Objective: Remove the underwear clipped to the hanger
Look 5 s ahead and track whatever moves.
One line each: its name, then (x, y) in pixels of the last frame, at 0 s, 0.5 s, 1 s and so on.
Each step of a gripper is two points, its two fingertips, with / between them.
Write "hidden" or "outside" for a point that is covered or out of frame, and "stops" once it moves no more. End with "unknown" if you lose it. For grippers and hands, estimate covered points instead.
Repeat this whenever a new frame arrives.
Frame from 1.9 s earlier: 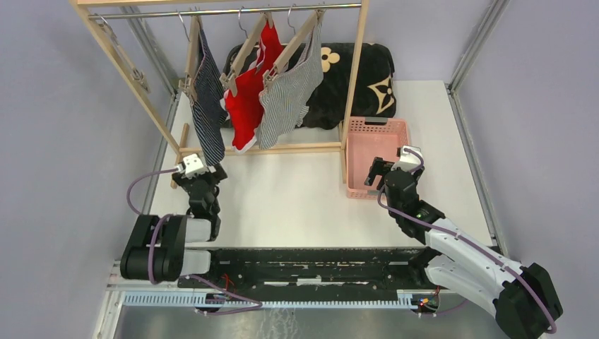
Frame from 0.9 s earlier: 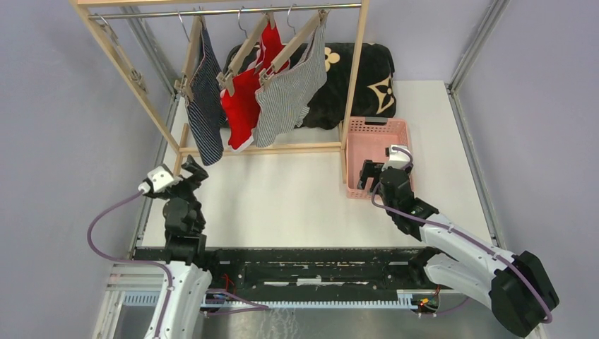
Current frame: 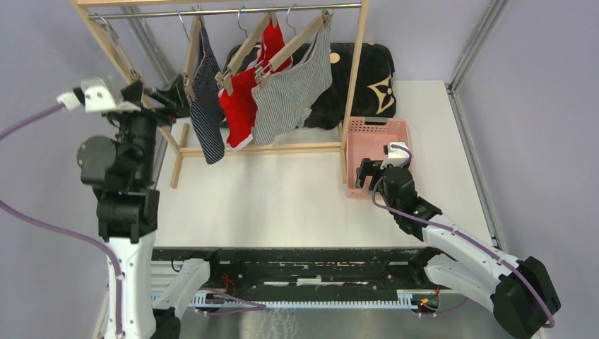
navy striped underwear: (207, 99) (207, 101) (208, 101) (207, 98) (206, 96) (207, 92) (207, 86) (208, 76) (203, 88) (205, 132) (208, 178)
wooden clip hanger: (191, 56) (192, 56) (193, 56) (193, 55) (194, 54) (194, 53) (194, 50) (192, 49) (187, 61) (191, 100) (195, 140)
robot's left gripper: (143, 79)/(181, 74) (166, 53)/(200, 49) (173, 57)/(198, 55) (183, 61)/(201, 59) (187, 58)/(198, 57) (192, 57)/(193, 57) (195, 54)/(196, 54) (189, 51)/(190, 51) (180, 53)/(181, 53) (184, 76)/(185, 76) (192, 149)/(193, 149)

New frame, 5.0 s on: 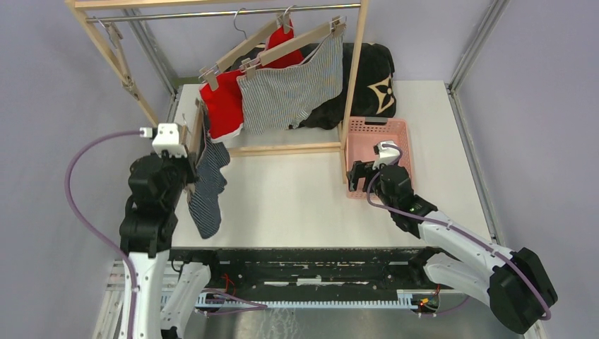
navy striped underwear: (208, 184) (232, 201) (257, 218) (275, 220) (276, 213) (280, 201) (278, 202) (262, 212) (256, 216) (260, 213) (262, 212)
wooden clip hanger: (195, 148) (223, 168) (252, 189) (267, 196) (267, 186) (269, 180) (268, 178) (268, 162) (269, 148) (271, 142) (276, 140)
red underwear: (243, 82) (249, 88) (254, 93) (250, 91) (240, 82) (240, 82) (241, 82) (242, 84) (244, 86) (247, 88) (249, 88)
robot's left gripper: (193, 153)/(194, 153) (229, 190)/(230, 190) (246, 208)/(246, 208) (254, 205)/(254, 206) (253, 195)/(253, 195) (252, 189)/(253, 190) (253, 185)/(254, 185) (253, 176)/(253, 177) (254, 162)/(255, 163) (255, 156)/(256, 157) (262, 156)/(262, 156)
robot's right gripper: (348, 172)/(372, 168) (336, 162)/(360, 153) (322, 168)/(339, 150) (309, 179)/(310, 152) (301, 169)/(301, 149) (300, 164)/(300, 147) (294, 147)/(294, 142) (293, 145)/(296, 125) (319, 135)/(339, 117) (300, 140)/(306, 125) (288, 144)/(288, 126)

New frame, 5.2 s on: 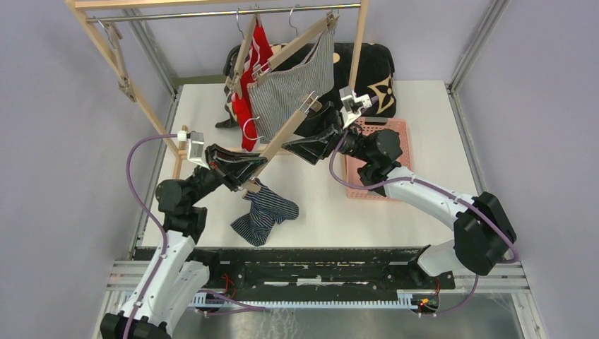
navy striped underwear: (264, 212) (269, 211) (272, 209) (273, 208) (277, 207) (280, 206) (281, 203) (281, 202) (281, 202) (281, 202) (282, 210)
wooden clip hanger: (280, 140) (284, 136) (285, 133) (286, 131) (290, 134) stops
robot's left gripper: (266, 156)/(266, 157) (270, 154)/(270, 155) (272, 152)/(272, 153) (273, 151)/(274, 152) (266, 152)/(276, 172) (270, 163)/(274, 170) (271, 159)/(276, 166) (267, 158)/(272, 166) (267, 159)/(274, 170) stops
robot's right gripper: (283, 145)/(284, 128) (282, 132)/(283, 128) (283, 131)/(283, 126) (278, 130)/(278, 130) (283, 133)/(283, 132) (286, 130)/(286, 130) stops

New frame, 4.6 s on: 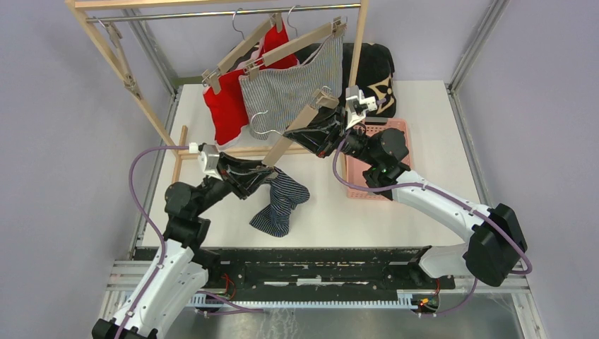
navy striped underwear: (281, 202) (282, 211) (282, 211) (282, 211) (282, 211) (282, 211) (282, 211) (279, 210) (308, 189) (348, 172) (374, 153)
wooden clip hanger: (291, 133) (291, 133) (291, 132) (291, 133) (264, 130) (209, 133) (175, 140) (172, 135) (181, 104) (184, 70) (175, 67)
robot's left gripper: (270, 163)/(273, 168) (266, 155)/(276, 171) (268, 150)/(276, 163) (275, 159)/(276, 160) (266, 164)/(266, 164) (208, 164)/(208, 164) (174, 176)/(174, 176) (175, 169)/(175, 169) (188, 136)/(188, 136) (178, 103)/(178, 103) (161, 86)/(161, 86)
robot's right gripper: (287, 128)/(287, 128) (287, 129)/(287, 128) (287, 130)/(287, 129) (285, 132)/(285, 131) (287, 147)/(293, 126) (292, 176)/(308, 156) (298, 205)/(315, 189) (298, 198)/(298, 198) (316, 177)/(316, 177) (363, 155)/(363, 155) (389, 130)/(389, 130)

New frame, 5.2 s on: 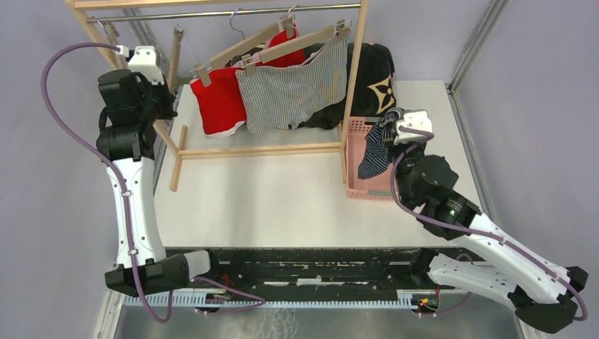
navy striped underwear: (379, 146) (370, 150) (369, 157) (369, 158) (370, 160) (372, 155) stops
wooden clip hanger: (170, 72) (178, 65) (166, 49) (150, 43) (150, 45) (147, 53) stops
red underwear: (240, 82) (240, 82) (240, 83) (240, 83) (240, 83) (240, 83) (240, 84) (241, 84) (241, 84) (246, 82) (255, 74)
robot's left gripper: (172, 96)/(172, 96) (177, 90)/(177, 90) (168, 72)/(168, 72) (152, 64)/(152, 64) (145, 64)/(154, 62) (123, 63)/(135, 61) (154, 55)/(162, 57) (188, 35)/(195, 37) (219, 34)/(226, 37) (219, 37)/(227, 39) (232, 48)/(240, 51)
robot's right gripper: (396, 121)/(396, 121) (388, 127)/(388, 127) (383, 136)/(383, 136) (386, 137)/(386, 137) (379, 140)/(394, 139) (385, 127)/(404, 128) (382, 131)/(401, 131) (378, 135)/(396, 134) (377, 137)/(395, 136) stops

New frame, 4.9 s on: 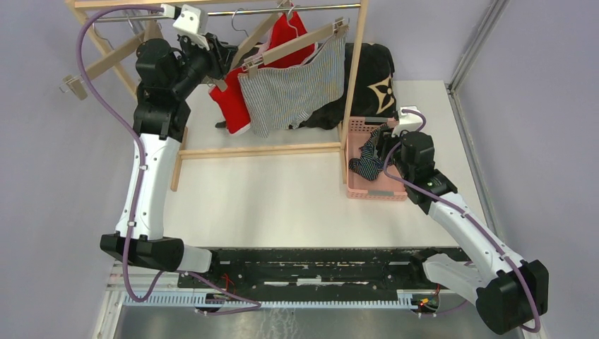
red underwear: (254, 77) (259, 67) (253, 65) (245, 64) (235, 75) (226, 151) (258, 189) (273, 201) (285, 211) (292, 213) (285, 222)
wooden clip hanger: (248, 43) (246, 41) (242, 40) (232, 38) (216, 50) (221, 117) (249, 164) (263, 180) (275, 192) (280, 186) (280, 185)
robot's left gripper: (229, 44)/(237, 47) (236, 57)/(241, 59) (238, 56)/(239, 57) (225, 54)/(226, 54) (213, 64)/(214, 64) (211, 138)/(212, 138) (239, 181)/(240, 182) (253, 206)/(254, 207) (258, 209)/(258, 210) (262, 202)/(263, 203) (263, 199)/(263, 200)
robot's right gripper: (374, 138)/(391, 137) (374, 138)/(391, 137) (373, 139)/(390, 137) (371, 139)/(389, 137) (371, 139)/(389, 137) (368, 140)/(385, 138) (349, 145)/(363, 141) (336, 136)/(347, 129) (326, 142)/(332, 129) (306, 157)/(308, 143) (309, 150)/(309, 148)

